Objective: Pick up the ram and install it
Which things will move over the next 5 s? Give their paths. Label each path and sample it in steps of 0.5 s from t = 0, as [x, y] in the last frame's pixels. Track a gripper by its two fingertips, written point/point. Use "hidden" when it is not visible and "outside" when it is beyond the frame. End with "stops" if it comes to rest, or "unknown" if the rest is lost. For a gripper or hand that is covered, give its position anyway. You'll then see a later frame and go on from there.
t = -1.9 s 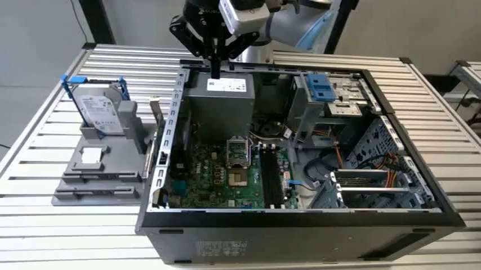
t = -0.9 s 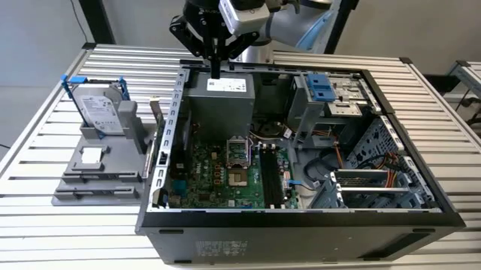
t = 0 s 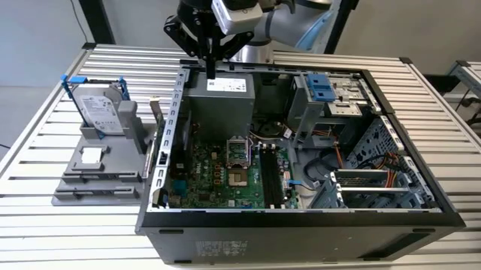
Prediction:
gripper: [212, 75]/[212, 75] [203, 76]/[203, 76] [195, 76]/[195, 76] [187, 76]/[187, 76] [180, 76]/[180, 76] [171, 76]/[171, 76] [162, 76]/[162, 76] [152, 76]/[152, 76] [143, 76]/[143, 76] [132, 76]/[132, 76] [121, 76]/[121, 76]

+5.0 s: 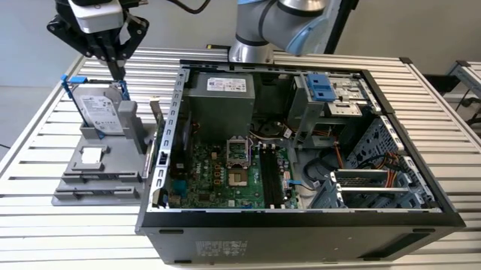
gripper: [121, 76]/[121, 76] [110, 76]/[110, 76] [98, 76]/[98, 76] [88, 76]/[88, 76] [82, 76]/[82, 76] [83, 77]/[83, 77] [82, 80]/[82, 80] [78, 87]/[78, 87] [74, 96]/[74, 96] [66, 104]/[66, 104] [57, 111]/[57, 111]

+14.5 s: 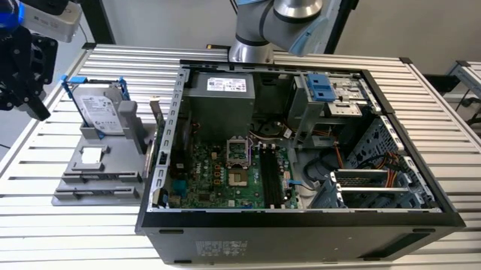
gripper: [41, 115]/[41, 115] [41, 115]/[41, 115] [40, 115]/[40, 115] [42, 112]/[42, 112] [42, 110]/[42, 110] [43, 110]/[43, 110] [49, 110]/[49, 110] stops

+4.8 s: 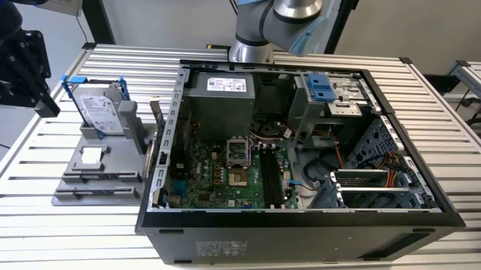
gripper: [51, 113]/[51, 113] [51, 113]/[51, 113] [51, 113]/[51, 113] [55, 85]/[35, 131] [55, 85]/[35, 131] [55, 86]/[34, 132] [57, 89]/[35, 135] [60, 95]/[39, 141] [63, 100]/[43, 145] [65, 103]/[46, 149] [67, 108]/[48, 154]

